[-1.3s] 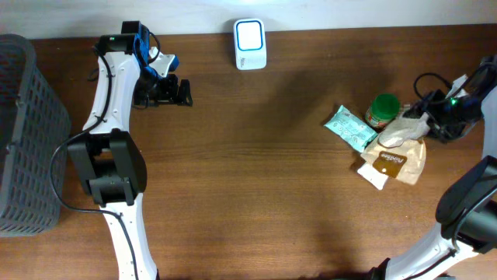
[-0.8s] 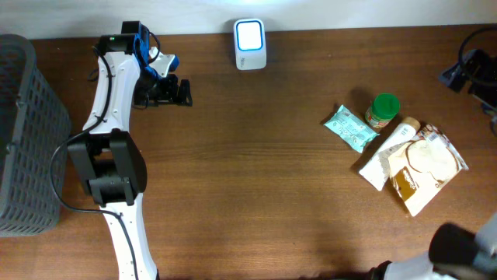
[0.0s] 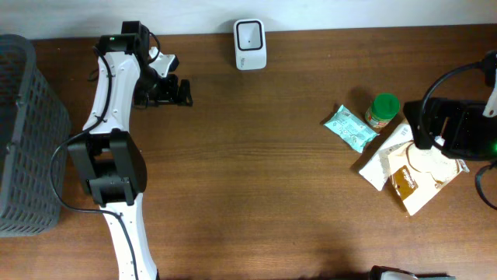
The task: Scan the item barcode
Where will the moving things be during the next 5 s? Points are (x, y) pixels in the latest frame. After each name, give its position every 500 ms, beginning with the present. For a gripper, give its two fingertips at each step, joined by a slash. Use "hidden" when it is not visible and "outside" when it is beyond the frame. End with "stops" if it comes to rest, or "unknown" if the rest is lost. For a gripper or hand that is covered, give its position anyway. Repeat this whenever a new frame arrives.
robot's left gripper: (159, 103)/(190, 102) (160, 103)/(191, 102) (160, 103)/(191, 102) (160, 103)/(191, 102) (160, 103)/(191, 102) (164, 96)/(196, 97) (141, 85)/(182, 94) (135, 147)/(177, 155) (139, 176)/(180, 185) (133, 174)/(176, 182) (133, 174)/(177, 182)
robot's right gripper: (393, 112)/(447, 114) (374, 103)/(430, 91) (337, 162)/(380, 151) (330, 175)/(370, 165) stops

